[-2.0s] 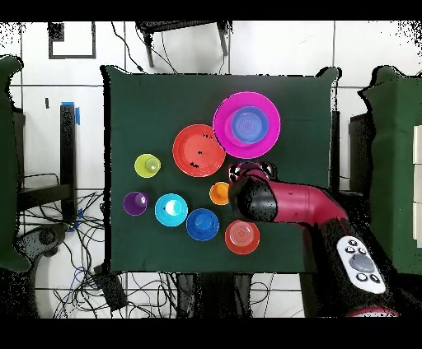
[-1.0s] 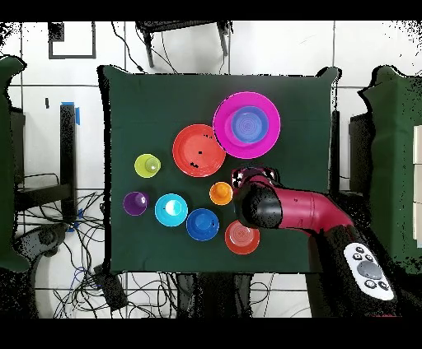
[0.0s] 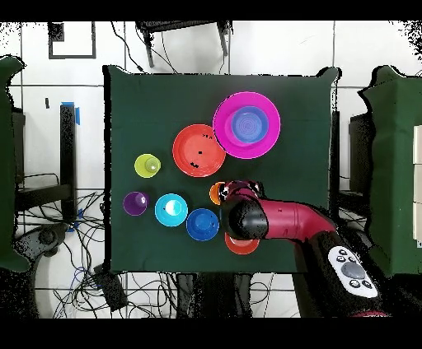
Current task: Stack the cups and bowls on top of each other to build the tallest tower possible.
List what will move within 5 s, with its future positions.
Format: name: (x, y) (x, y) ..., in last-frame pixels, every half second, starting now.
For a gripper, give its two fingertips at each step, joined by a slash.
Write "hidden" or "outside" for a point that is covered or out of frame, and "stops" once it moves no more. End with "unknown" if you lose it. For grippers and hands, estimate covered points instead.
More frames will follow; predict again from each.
orange cup: (221, 194) (221, 194) (221, 194) (221, 194) (221, 194) (221, 194) (220, 196) (218, 201) stops
gripper: (231, 182)/(244, 181) (229, 181)/(242, 179) (225, 179)/(237, 177) (222, 184)/(234, 182) (223, 191)/(235, 189) (224, 194)/(236, 192) (222, 200)/(234, 197) (218, 203)/(230, 201) (223, 201)/(225, 201) (224, 201)/(225, 200) (225, 199)/(225, 198)

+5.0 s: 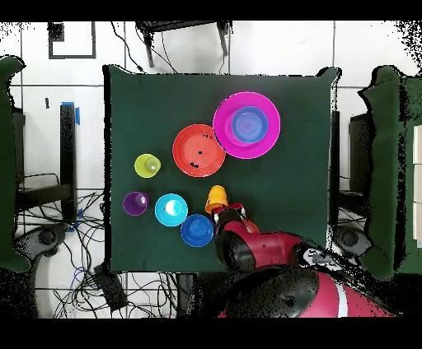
orange cup: (217, 200) (223, 194) (226, 185) (225, 182) (226, 183) (227, 185) (225, 182) (219, 184) (219, 182) (218, 178) (215, 175)
gripper: (225, 199)/(225, 198) (233, 191)/(233, 191) (236, 182)/(236, 182) (235, 179)/(235, 179) (235, 180)/(235, 180) (238, 182)/(238, 182) (236, 179)/(236, 179) (230, 181)/(230, 181) (232, 179)/(232, 179) (230, 175)/(230, 175) (226, 172)/(226, 172)

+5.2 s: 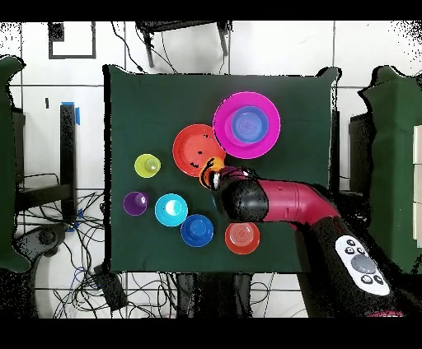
orange cup: (214, 174) (212, 173) (211, 172) (212, 168) (222, 147) (227, 131) (228, 130) (228, 133) (228, 135) (231, 134) (238, 126)
gripper: (225, 171)/(225, 171) (223, 170)/(223, 170) (221, 174)/(221, 174) (224, 166)/(224, 166) (235, 143)/(235, 143) (239, 127)/(239, 127) (239, 127)/(239, 127) (240, 132)/(240, 132) (238, 134)/(238, 134) (240, 134)/(240, 134) (249, 124)/(249, 124)

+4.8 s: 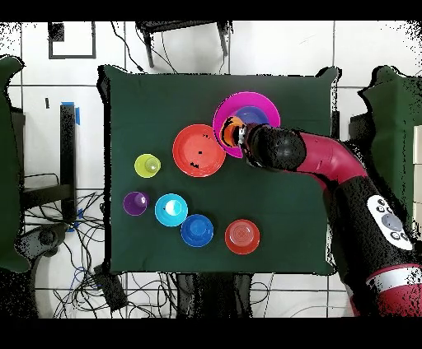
orange cup: (234, 132) (242, 121) (246, 119) (245, 123) (242, 129) (242, 130) (241, 133) (240, 140) (240, 144) (240, 141) (242, 130)
translucent blue bowl: (250, 124) (250, 124) (250, 124) (250, 124) (249, 124) (248, 124) (245, 125) (242, 128) stops
gripper: (244, 130)/(244, 130) (254, 118)/(254, 118) (257, 118)/(257, 118) (255, 122)/(255, 122) (251, 129)/(251, 129) (250, 129)/(250, 129) (250, 130)/(250, 130) (248, 143)/(248, 143) (248, 144)/(248, 144) (248, 142)/(248, 142) (252, 126)/(252, 126)

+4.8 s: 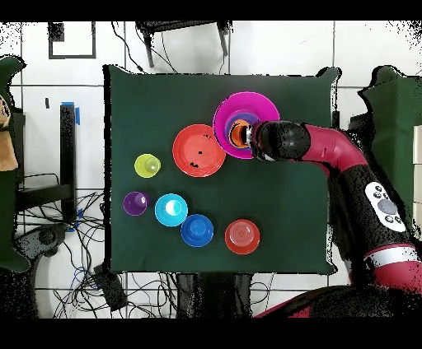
orange cup: (241, 134) (244, 124) (245, 122) (242, 135) (241, 142) (242, 136) (239, 133) (238, 134) (238, 134) stops
gripper: (250, 134)/(250, 134) (253, 122)/(253, 122) (255, 120)/(255, 120) (253, 129)/(253, 129) (249, 144)/(249, 144) (251, 135)/(251, 135) (249, 131)/(249, 131) (247, 132)/(247, 132) (247, 132)/(247, 132) (246, 132)/(246, 132) (244, 134)/(244, 134)

